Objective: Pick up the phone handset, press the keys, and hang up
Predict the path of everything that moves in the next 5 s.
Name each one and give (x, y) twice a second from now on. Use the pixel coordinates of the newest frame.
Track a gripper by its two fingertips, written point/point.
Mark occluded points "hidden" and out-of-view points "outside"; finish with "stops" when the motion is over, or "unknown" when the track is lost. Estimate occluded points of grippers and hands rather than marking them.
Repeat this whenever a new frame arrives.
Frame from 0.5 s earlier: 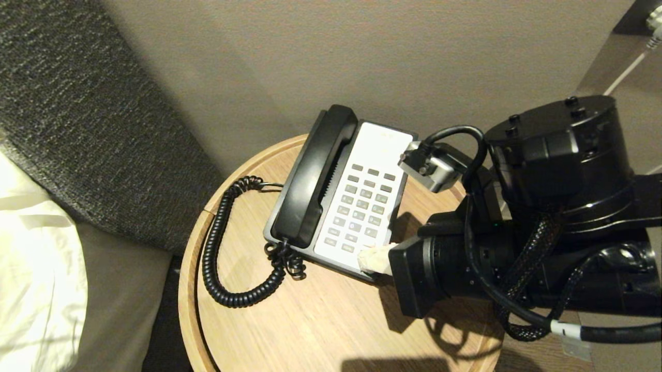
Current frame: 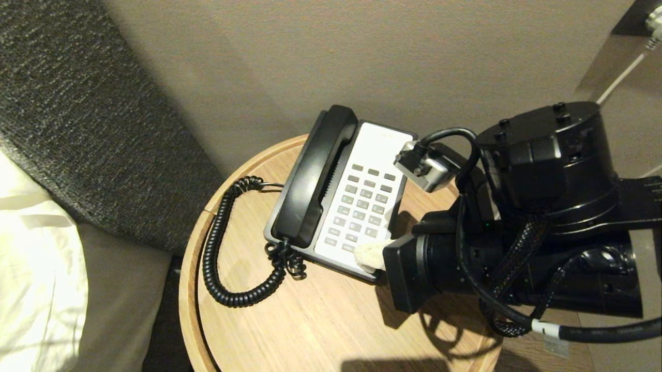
robot's right gripper: (362, 251)/(364, 250) (366, 246)/(368, 245) (375, 237)/(377, 236) (387, 227)/(388, 226) (399, 216)/(400, 216) (407, 207)/(408, 207) (412, 198)/(413, 197) (454, 187)/(455, 186) (607, 225)/(608, 225) outside outside

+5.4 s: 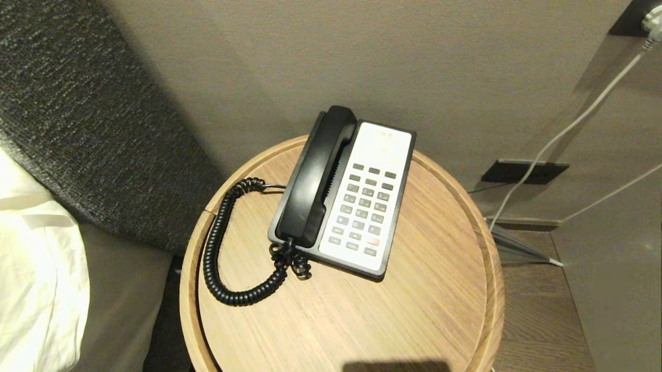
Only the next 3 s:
black and white desk telephone: (343, 193) (342, 194) (342, 199) (341, 206) (341, 214) (341, 221) (340, 228)

